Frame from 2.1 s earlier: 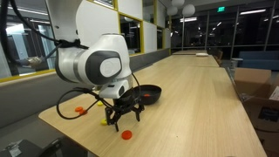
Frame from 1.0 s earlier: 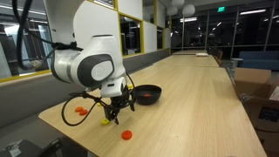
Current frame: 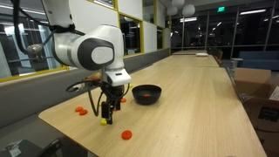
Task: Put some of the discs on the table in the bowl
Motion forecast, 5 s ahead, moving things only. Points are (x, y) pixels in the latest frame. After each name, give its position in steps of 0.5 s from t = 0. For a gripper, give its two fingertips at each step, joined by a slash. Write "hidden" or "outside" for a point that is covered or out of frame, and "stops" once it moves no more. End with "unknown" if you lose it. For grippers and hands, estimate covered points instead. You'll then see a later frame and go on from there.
yellow disc: (105, 122) (105, 122) (106, 122) (106, 122) (106, 122) (106, 122) (106, 122) (117, 113) (127, 103) (137, 93) (146, 82)
gripper: (110, 123)/(118, 110) (106, 121)/(112, 108) (104, 122)/(110, 110) (102, 127)/(108, 114) (101, 127)/(107, 114) (102, 129)/(108, 116) (105, 126)/(107, 120) (111, 120)/(114, 114) (134, 101)/(134, 96) (144, 83)/(144, 79) (148, 82)/(147, 78)

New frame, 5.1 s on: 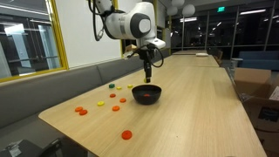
yellow disc: (147, 81) (146, 92) (146, 96) stops
gripper: (149, 82)/(148, 78) (147, 85)/(145, 78) (134, 85)/(130, 80) (121, 90)/(115, 87) (117, 96)/(111, 91) (121, 103)/(115, 98) (116, 106)/(110, 99) (117, 108)/(112, 100) (120, 109)/(114, 101) (120, 110)/(115, 102) (123, 110)/(117, 104)

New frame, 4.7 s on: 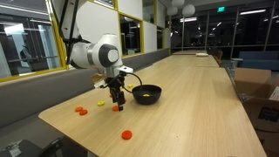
orange disc: (116, 108) (116, 108) (116, 108) (116, 108) (118, 101) (120, 95) (130, 90) (140, 85) hidden hidden hidden
gripper: (121, 110)/(115, 103) (123, 110)/(117, 104) (120, 110)/(115, 104) (118, 111)/(114, 107) (118, 111)/(115, 107) (121, 96)/(119, 93) (131, 84)/(128, 81) (142, 83)/(140, 80) (146, 88)/(142, 82) (148, 72)/(142, 67) (137, 56)/(129, 53)

